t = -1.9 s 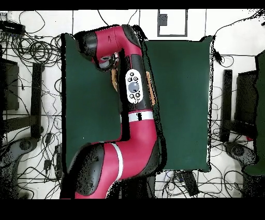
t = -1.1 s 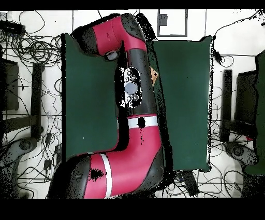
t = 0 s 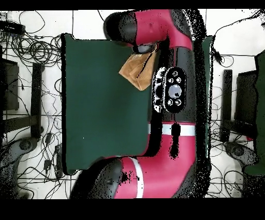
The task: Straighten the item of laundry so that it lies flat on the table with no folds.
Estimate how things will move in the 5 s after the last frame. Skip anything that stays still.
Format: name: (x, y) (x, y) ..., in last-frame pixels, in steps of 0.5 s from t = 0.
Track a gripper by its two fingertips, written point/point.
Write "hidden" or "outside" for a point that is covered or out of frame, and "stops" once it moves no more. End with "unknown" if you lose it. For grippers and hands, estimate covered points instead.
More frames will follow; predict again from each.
tan towel: (142, 67) (165, 60) (187, 64) (188, 65) (184, 65) (180, 65) (177, 66) (178, 69) (180, 93) (181, 102) (178, 101)
gripper: (157, 41)/(157, 41) (195, 46)/(195, 46) (220, 63)/(220, 63) (217, 67)/(217, 67) (197, 59)/(197, 59) (185, 65)/(185, 65) (173, 73)/(173, 73) (177, 88)/(177, 88) (204, 112)/(204, 112) (209, 121)/(209, 121) (201, 116)/(201, 116)

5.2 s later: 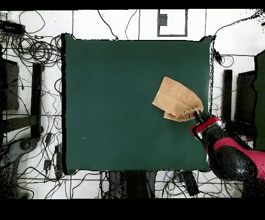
tan towel: (177, 100) (176, 99) (175, 99) (175, 99) (179, 97) (186, 95) (191, 95) (195, 97) (195, 95) (196, 90) (196, 86)
gripper: (197, 114)/(197, 114) (189, 107)/(189, 107) (183, 103)/(183, 103) (184, 99)/(184, 99) (196, 85)/(196, 85) (210, 76)/(210, 76) (226, 76)/(226, 76) (234, 80)/(234, 80) (231, 78)/(231, 78) (229, 64)/(229, 64) (223, 56)/(223, 56)

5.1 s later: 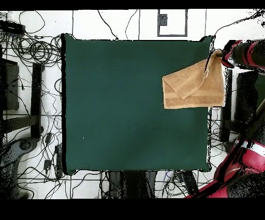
tan towel: (196, 85) (195, 85) (193, 86) (193, 86) (193, 86) (193, 85) (193, 85) (194, 84) (194, 82) (195, 79) (196, 75)
gripper: (220, 55)/(220, 55) (207, 56)/(207, 56) (191, 58)/(191, 58) (198, 60)/(198, 60) (200, 57)/(200, 57) (202, 54)/(202, 54) (204, 51)/(204, 51) (209, 50)/(209, 50) (216, 50)/(216, 50) (219, 54)/(219, 54) (218, 51)/(218, 51)

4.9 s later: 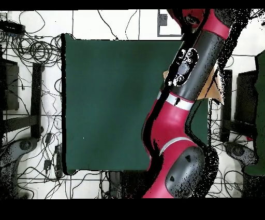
tan towel: (195, 76) (196, 70) (194, 68) stops
gripper: (219, 52)/(219, 52) (211, 44)/(212, 44) (201, 43)/(212, 39) (199, 40)/(210, 37) (177, 42)/(187, 38) (186, 64)/(194, 58) (178, 65)/(187, 59) (169, 62)/(177, 55) (172, 61)/(180, 54) (170, 63)/(177, 57) (164, 72)/(170, 66)

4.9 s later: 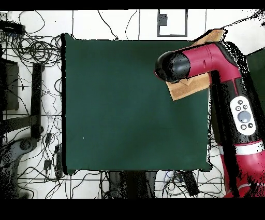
gripper: (164, 71)/(171, 65) (161, 74)/(168, 68) (163, 74)/(169, 68) (166, 71)/(173, 65) (166, 71)/(174, 65) (166, 72)/(172, 67) (169, 70)/(169, 70) (172, 71)/(172, 71) (178, 76)/(178, 76) (180, 79)/(180, 79) (182, 81)/(182, 81)

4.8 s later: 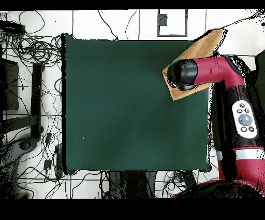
tan towel: (195, 67) (195, 67) (195, 67) (195, 67) (195, 67) (195, 67) (194, 66) (194, 66) (194, 66) (192, 71) (187, 79)
gripper: (180, 80)/(180, 80) (184, 83)/(184, 83) (191, 85)/(191, 85) (190, 87)/(190, 87) (184, 88)/(184, 88) (181, 88)/(181, 88) (180, 87)/(180, 87) (180, 87)/(180, 87) (180, 88)/(180, 88) (175, 91)/(175, 91) (164, 98)/(164, 98)

